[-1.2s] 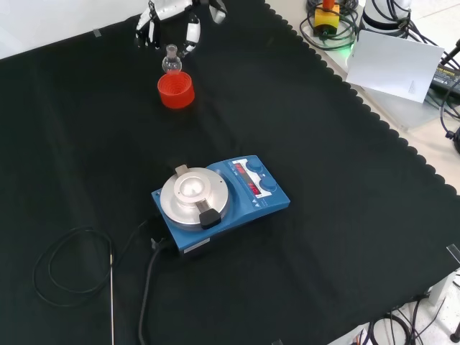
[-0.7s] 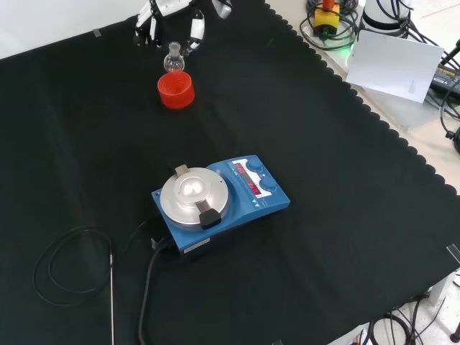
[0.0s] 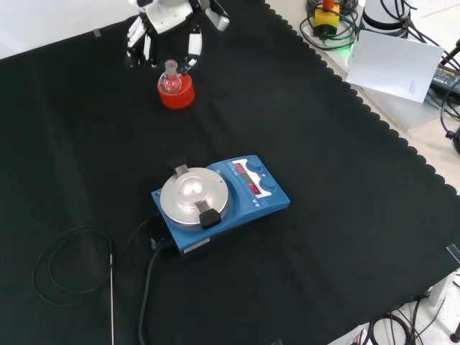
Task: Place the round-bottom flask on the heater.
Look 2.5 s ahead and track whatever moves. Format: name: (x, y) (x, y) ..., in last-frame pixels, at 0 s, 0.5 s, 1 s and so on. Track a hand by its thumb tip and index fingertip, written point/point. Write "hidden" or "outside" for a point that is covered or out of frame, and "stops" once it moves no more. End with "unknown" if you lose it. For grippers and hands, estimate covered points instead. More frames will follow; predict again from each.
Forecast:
clear glass round-bottom flask: (170, 79) (172, 109) (174, 139) (185, 165) (190, 176) (192, 179)
white robot hand: (180, 73)/(154, 65) (183, 103)/(155, 97) (185, 133)/(157, 129) (196, 156)/(167, 156) (201, 166)/(172, 168) (203, 169)/(174, 171)

